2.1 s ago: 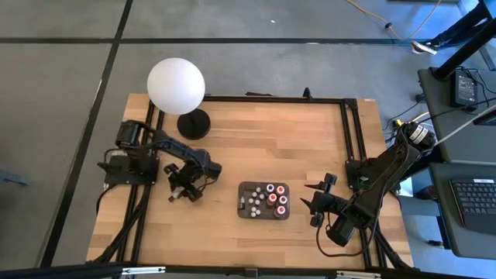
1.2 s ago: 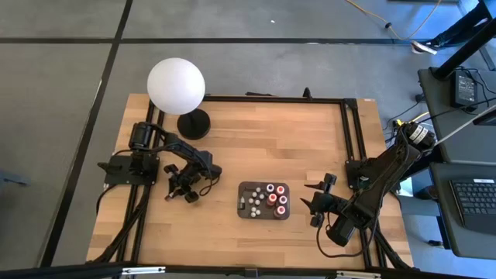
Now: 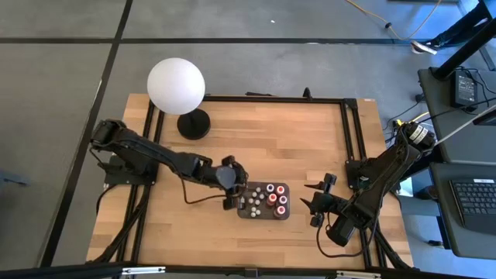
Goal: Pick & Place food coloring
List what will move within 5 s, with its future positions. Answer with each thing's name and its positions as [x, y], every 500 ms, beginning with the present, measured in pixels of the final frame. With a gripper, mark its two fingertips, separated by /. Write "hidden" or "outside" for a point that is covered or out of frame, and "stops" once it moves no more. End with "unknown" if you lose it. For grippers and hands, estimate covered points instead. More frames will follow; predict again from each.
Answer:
robot's left gripper: [246, 185]/[246, 188] [255, 191]/[255, 195] [254, 192]/[255, 195] [251, 189]/[251, 192] [250, 189]/[251, 192] [251, 192]/[252, 195] [252, 191]/[253, 196] [245, 183]/[245, 188] [223, 174]/[223, 179] [211, 168]/[211, 173] [204, 162]/[204, 167]

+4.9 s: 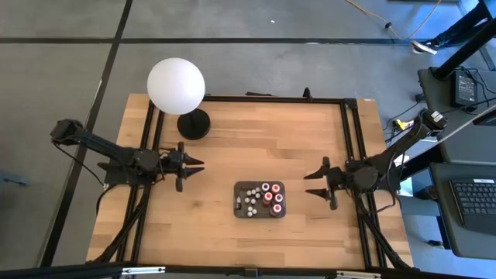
robot's left gripper: [205, 164]/[205, 168] [199, 156]/[199, 160] [197, 151]/[197, 155] stops
robot's right gripper: [305, 191]/[303, 179] [311, 190]/[308, 178] [320, 187]/[316, 174] stops

